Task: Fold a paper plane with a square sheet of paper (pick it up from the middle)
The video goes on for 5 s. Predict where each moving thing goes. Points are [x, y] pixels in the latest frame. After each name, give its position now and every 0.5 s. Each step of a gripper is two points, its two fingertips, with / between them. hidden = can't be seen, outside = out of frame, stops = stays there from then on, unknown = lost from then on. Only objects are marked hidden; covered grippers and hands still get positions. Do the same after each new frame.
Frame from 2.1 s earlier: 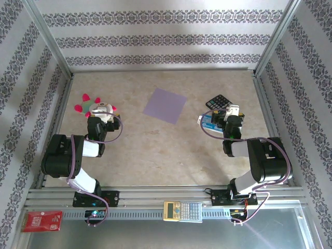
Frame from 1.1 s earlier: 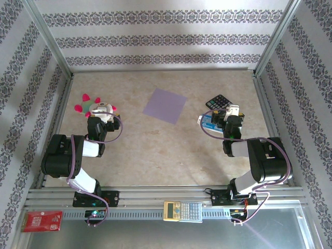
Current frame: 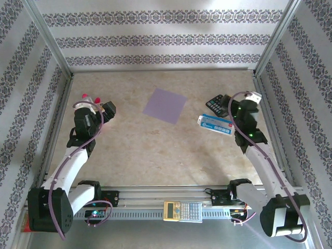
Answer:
purple square sheet of paper: [165, 106] [165, 106] [165, 106] [161, 112] [150, 128] [147, 131] [147, 131] [148, 131] [148, 131] [149, 131] [152, 132]
robot's left gripper: [96, 111]/[111, 104] [136, 112]/[154, 111] [154, 105]/[168, 108] [154, 110]/[168, 114] [136, 135]/[151, 138] [143, 124]/[159, 129] [140, 126]/[156, 131] [141, 127]/[157, 132] [141, 127]/[156, 132] [142, 128]/[156, 132] [152, 131]/[157, 132]
robot's right gripper: [228, 97]/[246, 105] [186, 122]/[204, 122] [196, 113]/[213, 117] [198, 116]/[214, 121] [197, 119]/[213, 124] [196, 120]/[213, 125] [198, 120]/[214, 126] [198, 122]/[214, 128] stops

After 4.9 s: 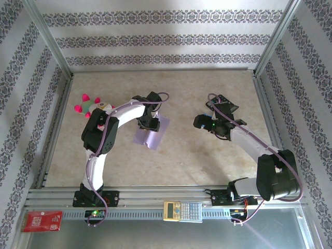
purple square sheet of paper: [151, 131] [158, 134] [166, 137] [166, 138] [165, 138] [164, 138] [161, 137] [161, 137] [158, 144] [155, 145] [155, 144]
robot's left gripper: [148, 130]/[155, 131] [170, 127]/[172, 126] [165, 138]/[168, 136] [160, 140]/[165, 138] [158, 139]/[165, 137] [155, 138]/[162, 136] [153, 137]/[160, 136] [154, 138]/[160, 137] [150, 144]/[156, 144] [146, 145]/[153, 143] [145, 144]/[152, 142]
robot's right gripper: [197, 123]/[213, 128] [200, 119]/[216, 125] [186, 126]/[201, 128] [179, 130]/[193, 132] [178, 130]/[191, 133] [177, 131]/[190, 134] [177, 132]/[190, 135] [177, 133]/[189, 136] stops

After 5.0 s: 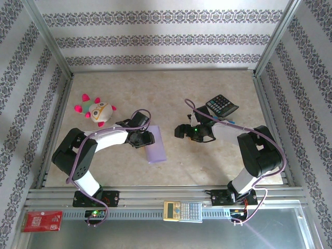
robot's right gripper: [176, 135]/[188, 138] [176, 135]/[188, 138] [176, 135]/[188, 138] [176, 135]/[188, 138] [175, 131]/[184, 133] [174, 130]/[183, 132] [174, 131]/[183, 133] [174, 131]/[182, 133] [170, 136]/[173, 137] [166, 142]/[167, 142] [164, 143]/[164, 143]

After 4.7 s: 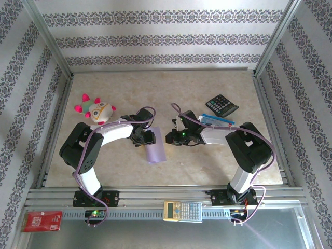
robot's left gripper: [145, 145]/[153, 144] [144, 145]/[153, 144] [144, 145]/[153, 144] [144, 145]/[153, 144] [145, 144]/[153, 143] [144, 142]/[155, 140] [152, 137]/[155, 136] [148, 146]/[150, 145] [149, 144]/[152, 143] [150, 152]/[152, 151] [152, 153]/[154, 152]
robot's right gripper: [165, 142]/[166, 142] [162, 144]/[162, 144] [159, 144]/[159, 144] stops

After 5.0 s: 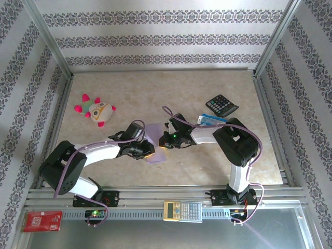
robot's left gripper: [152, 154]/[154, 152] [150, 156]/[153, 154] [149, 159]/[151, 158] [148, 152]/[150, 151] [148, 152]/[150, 151] [149, 137]/[150, 136] [147, 137]/[149, 136] [149, 131]/[150, 129] [147, 130]/[149, 128] [146, 129]/[149, 127] [150, 137]/[153, 135]

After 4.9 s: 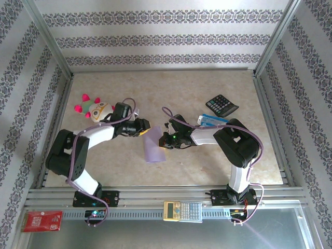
robot's left gripper: [147, 130]/[151, 128] [149, 153]/[151, 152] [146, 155]/[149, 153] [151, 156]/[154, 154] [149, 157]/[152, 156] [148, 155]/[150, 154] [148, 143]/[149, 142] [146, 142]/[148, 141] [147, 135]/[149, 134] [146, 137]/[149, 135] [149, 150]/[150, 149]

